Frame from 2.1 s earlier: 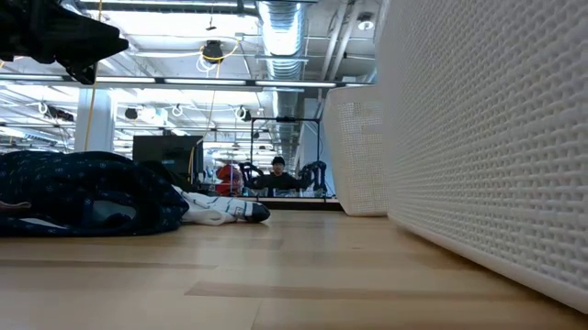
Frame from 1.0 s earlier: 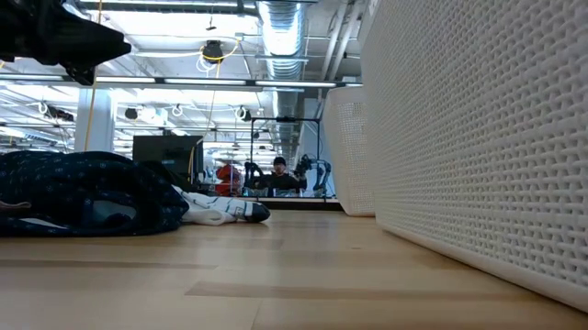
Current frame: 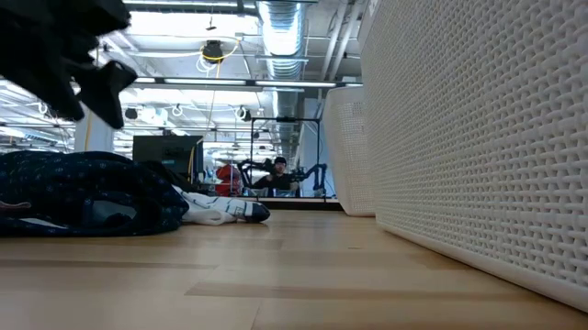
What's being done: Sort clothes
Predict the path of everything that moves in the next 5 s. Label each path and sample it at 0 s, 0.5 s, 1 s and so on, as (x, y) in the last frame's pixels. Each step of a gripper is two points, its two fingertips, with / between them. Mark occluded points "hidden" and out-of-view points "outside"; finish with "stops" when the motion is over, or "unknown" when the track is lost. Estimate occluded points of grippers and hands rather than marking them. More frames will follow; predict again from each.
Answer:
navy patterned garment: (87, 194) (87, 194) (87, 194) (88, 196) (90, 199) (91, 198) (95, 196) (107, 187) (142, 171) (200, 115) (240, 24)
robot's left gripper: (119, 128)/(81, 122) (119, 158)/(71, 154) (97, 168)/(35, 157) (95, 184)/(32, 180) (89, 227)/(19, 237) (69, 226)/(43, 228) (94, 205)/(68, 208) (123, 184)/(101, 187) (157, 155)/(138, 159) (203, 75)/(191, 78) outside

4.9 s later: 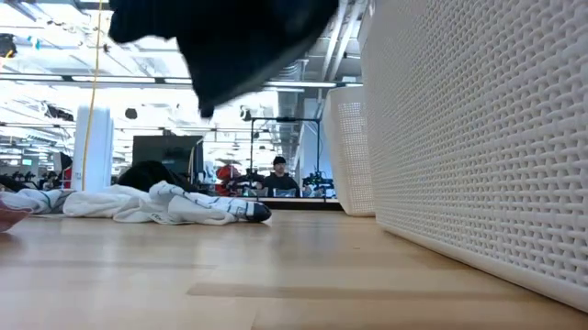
navy patterned garment: (234, 27) (263, 11) (289, 8) (276, 4) (265, 5) (301, 13) (336, 16) (354, 13) hidden hidden hidden

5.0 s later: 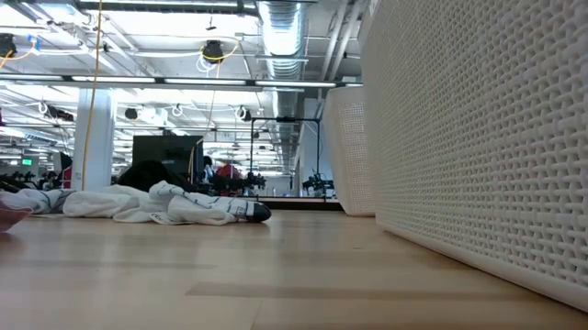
white sock with navy toe: (211, 204) (211, 204) (211, 204) (211, 204) (211, 204) (213, 206) (221, 204) (224, 195) (237, 164) (249, 133) (262, 95)
white sock with brown stains: (190, 212) (190, 212) (190, 212) (190, 212) (190, 212) (195, 211) (209, 210) stops
plain white sock: (170, 210) (170, 210) (170, 210) (170, 210) (170, 210) (176, 211) (194, 210) stops
robot's left gripper: outside outside (241, 33)/(220, 24) (198, 120)/(174, 116) (177, 168)/(157, 172) (185, 196)/(169, 209) (199, 188)/(195, 192) (199, 187)/(198, 187) (230, 151)/(229, 151) (253, 103)/(253, 103) (263, 73)/(263, 73)
robot's right gripper: outside (542, 80)/(538, 83) (537, 153)/(533, 155) (543, 160)/(531, 165) (526, 73)/(494, 106) outside/(505, 51) outside/(510, 38) outside/(508, 37) outside/(507, 16) outside outside/(530, 9)

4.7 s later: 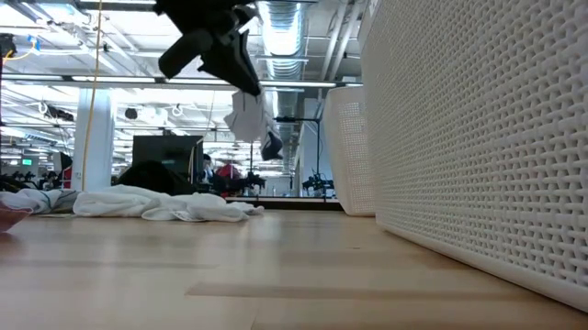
white sock with navy toe: (254, 121) (268, 78) (278, 44) (288, 17) (293, 6) (296, 5) hidden hidden hidden hidden hidden
robot's left gripper: (257, 91)/(257, 91) (268, 53)/(268, 53) (280, 10)/(280, 10) outside outside outside outside outside outside outside outside
robot's right gripper: outside/(569, 28) outside outside outside outside outside outside outside outside outside outside

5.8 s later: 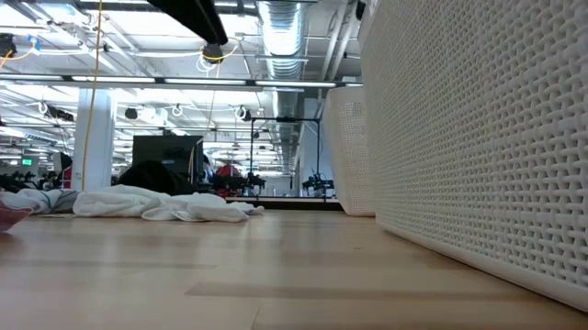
robot's left gripper: (224, 42)/(214, 41) (212, 51)/(198, 48) (197, 71)/(181, 66) (198, 77)/(181, 73) (197, 78)/(180, 74) (197, 78)/(180, 74) (197, 78)/(180, 74) (197, 78)/(180, 74) (199, 79)/(182, 76) (196, 124)/(184, 125) (219, 146)/(208, 148)
robot's right gripper: outside (387, 23)/(388, 23) (393, 54)/(393, 54) (395, 90)/(395, 90) (384, 115)/(384, 115) (383, 109)/(385, 110) (391, 115)/(394, 118) (395, 110)/(397, 114) (401, 84)/(402, 90) (376, 24)/(377, 31) outside

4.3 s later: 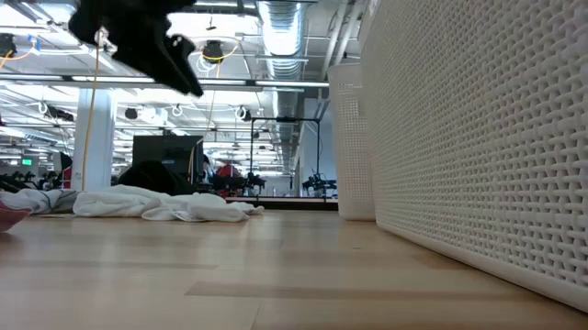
white sock with brown stains: (209, 208) (209, 208) (209, 208) (210, 208) (219, 183) (232, 141) (235, 117) (234, 96) (240, 91) (246, 86) (278, 60)
robot's left gripper: (200, 95)/(188, 94) (210, 131)/(198, 131) (223, 190)/(211, 195) (242, 216)/(233, 222) (238, 210)/(238, 210) (253, 86)/(253, 86) (230, 7)/(230, 7) outside outside outside outside
robot's right gripper: (385, 49)/(386, 55) outside/(372, 5) outside outside outside outside outside/(284, 12) (257, 7)/(258, 24) (233, 26)/(235, 44) (229, 57)/(231, 62) (251, 36)/(251, 36)

